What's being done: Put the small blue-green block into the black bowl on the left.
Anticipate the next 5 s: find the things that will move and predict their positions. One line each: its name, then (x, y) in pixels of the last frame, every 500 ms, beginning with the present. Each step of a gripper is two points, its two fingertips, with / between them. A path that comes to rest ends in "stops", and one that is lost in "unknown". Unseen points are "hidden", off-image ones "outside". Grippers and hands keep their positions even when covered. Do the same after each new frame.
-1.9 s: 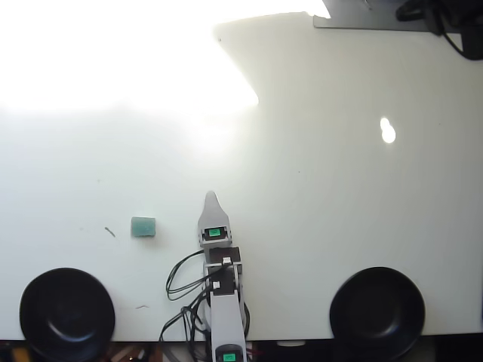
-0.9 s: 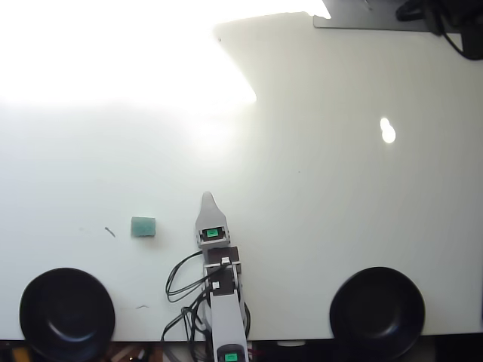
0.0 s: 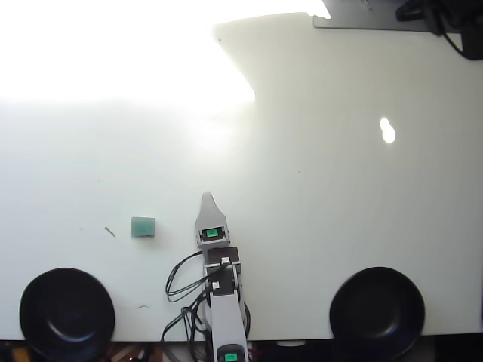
small blue-green block: (143, 227) (143, 227) (143, 227) (143, 227) (143, 227) (143, 227) (143, 227) (143, 235) (109, 264) (75, 293) (72, 306)
gripper: (209, 185)/(211, 210) (211, 185)/(211, 211) (190, 179)/(190, 208) (172, 198)/(174, 226) (140, 209)/(149, 235) (134, 208)/(145, 235) (132, 212)/(143, 237) (137, 223)/(142, 235) (109, 226)/(115, 237) (61, 291)/(73, 295) (54, 317)/(67, 313)

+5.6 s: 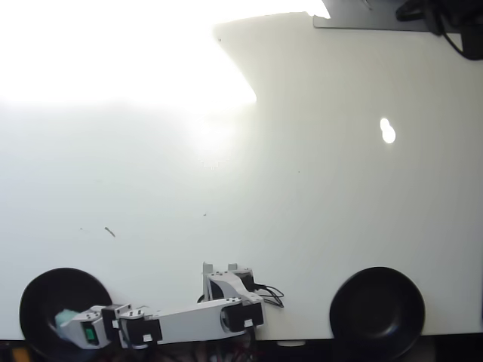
small blue-green block: (68, 321) (54, 314) stops
gripper: (50, 329)/(63, 325) (35, 319)/(65, 312) (57, 230)/(83, 240) (135, 180)/(150, 202) (203, 170)/(204, 195) (216, 181)/(217, 204) (228, 185)/(226, 210) (218, 185)/(218, 211) stops

